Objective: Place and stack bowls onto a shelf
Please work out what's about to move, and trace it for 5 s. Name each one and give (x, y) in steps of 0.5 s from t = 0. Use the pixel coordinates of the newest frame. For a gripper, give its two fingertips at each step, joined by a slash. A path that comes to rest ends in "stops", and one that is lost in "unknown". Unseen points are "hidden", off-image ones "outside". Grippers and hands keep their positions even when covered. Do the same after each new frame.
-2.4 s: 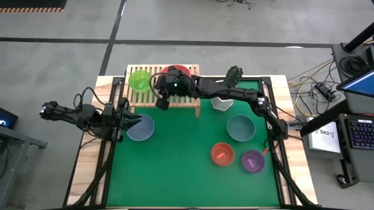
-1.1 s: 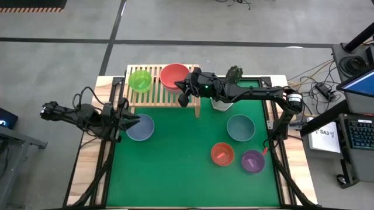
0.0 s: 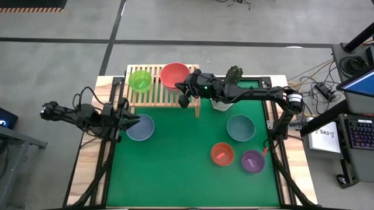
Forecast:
translucent orange bowl: (222, 154) (222, 154) (222, 154) (222, 154) (222, 154) (222, 154) (223, 154) (217, 151) (209, 148) (196, 142) (155, 116)
robot's left gripper: (140, 118)/(139, 120) (140, 118)/(140, 120) (148, 121)/(147, 123) (168, 130)/(168, 132) (198, 143)/(198, 146) (212, 152)/(211, 157) (217, 157)/(215, 165) (214, 158)/(212, 163) (209, 160)/(209, 160) (192, 154)/(192, 154) (157, 128)/(157, 128)
robot's right gripper: (175, 83)/(175, 83) (183, 95)/(183, 95) (201, 129)/(201, 129) (218, 148)/(218, 148) (224, 158)/(224, 158) (228, 157)/(228, 157) (232, 153)/(232, 153) (232, 153)/(232, 153) (231, 153)/(231, 153) (231, 154)/(231, 154) (225, 154)/(225, 154)

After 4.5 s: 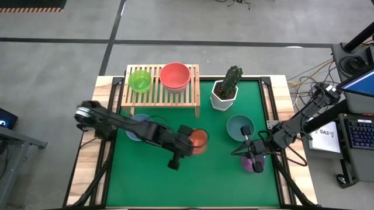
translucent orange bowl: (196, 142) (155, 116) (134, 82) (136, 77) (138, 77) (139, 79) stops
robot's left gripper: (192, 154)/(192, 154) (157, 128)/(157, 128) (139, 95)/(139, 95) (141, 88)/(141, 88) (142, 86)/(142, 86) (143, 84)/(143, 85) (141, 81)/(143, 86) (150, 94)/(152, 99) (160, 122)/(160, 127) (165, 122)/(166, 127) (168, 120)/(169, 125)
robot's right gripper: (231, 154)/(231, 154) (225, 154)/(225, 154) (225, 154)/(225, 154) (225, 154)/(225, 154) (225, 154)/(225, 154) (225, 154)/(225, 154) (225, 154)/(225, 154) (223, 147)/(223, 147) (220, 137)/(220, 137) (227, 133)/(228, 131) (225, 136)/(230, 132)

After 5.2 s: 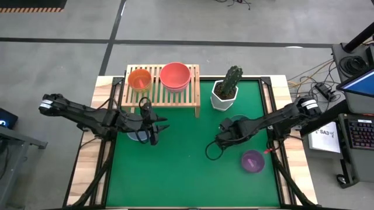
teal bowl: (241, 128) (231, 132) (213, 119) (195, 93) (179, 71) (178, 70) (175, 75) stops
robot's left gripper: (168, 120)/(169, 125) (166, 118)/(168, 123) (161, 115)/(162, 120) (154, 111)/(156, 116) (154, 111)/(155, 116) (154, 111)/(155, 117) (154, 111)/(155, 117) (154, 111)/(155, 117) (154, 111)/(156, 117) (154, 112)/(155, 117) (154, 115)/(155, 121)
robot's right gripper: (225, 135)/(229, 132) (224, 138)/(224, 138) (205, 146)/(205, 146) (185, 108)/(185, 108) (178, 88)/(178, 88) (177, 85)/(177, 85) (175, 84)/(175, 81) (167, 77)/(167, 76) (164, 80)/(164, 80) (163, 82)/(163, 82) (173, 74)/(173, 74)

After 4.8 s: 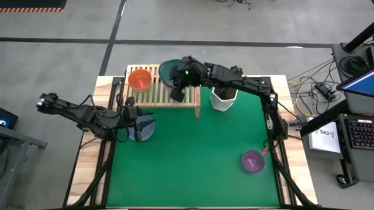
blue bowl: (140, 127) (140, 127) (140, 127) (140, 127) (140, 127) (140, 127) (140, 127) (140, 127) (150, 134) (163, 104) (171, 84)
robot's left gripper: (154, 113)/(155, 119) (154, 115)/(155, 121) (155, 115)/(156, 121) (155, 116)/(156, 121) (156, 128)/(157, 132) (143, 137)/(147, 141) (144, 136)/(149, 141) (148, 137)/(149, 139) (154, 146)/(154, 146) (167, 135)/(167, 135) (169, 91)/(169, 91)
robot's right gripper: (170, 78)/(170, 78) (180, 71)/(180, 71) (187, 70)/(187, 70) (189, 87)/(189, 87) (204, 137)/(204, 137) (207, 145)/(207, 145) (207, 146)/(207, 146) (207, 146)/(207, 146) (209, 151)/(209, 151) stops

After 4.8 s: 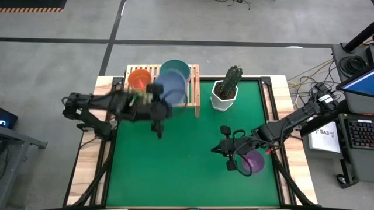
blue bowl: (171, 87) (172, 79) (174, 70) stops
robot's left gripper: (170, 107)/(170, 107) (169, 82)/(169, 82) (172, 81)/(172, 82) (172, 78)/(173, 82) (182, 73)/(183, 77) (185, 76)/(185, 76) (184, 79)/(184, 79) (179, 88)/(179, 88) (175, 124)/(175, 124) stops
robot's right gripper: (210, 152)/(210, 152) (210, 152)/(210, 152) (210, 152)/(210, 152) (210, 152)/(210, 152) (211, 152)/(211, 152) (211, 152)/(211, 152) (211, 152)/(211, 152) (211, 152)/(211, 152) (230, 152)/(230, 152) (244, 156)/(244, 152) (247, 156)/(246, 151)

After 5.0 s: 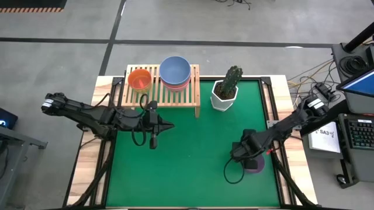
translucent purple bowl: (253, 161) (234, 150) (214, 140) (195, 129) (192, 132) (177, 116) (160, 96) (142, 76) (131, 71) (135, 75) (137, 76)
robot's left gripper: (174, 125)/(174, 125) (174, 126)/(174, 126) (180, 130)/(180, 131) (184, 121)/(187, 129) (186, 123)/(187, 125) (185, 123)/(185, 123) (173, 115)/(173, 116) (140, 74)/(140, 74) (118, 63)/(118, 63) (127, 71)/(127, 71) (128, 69)/(128, 70)
robot's right gripper: (247, 156)/(246, 151) (245, 153)/(245, 153) (214, 131)/(214, 131) (201, 121)/(201, 121) (198, 122)/(199, 121) (196, 125)/(200, 120) (203, 122)/(208, 117) (213, 125)/(217, 119) (216, 124)/(221, 119) stops

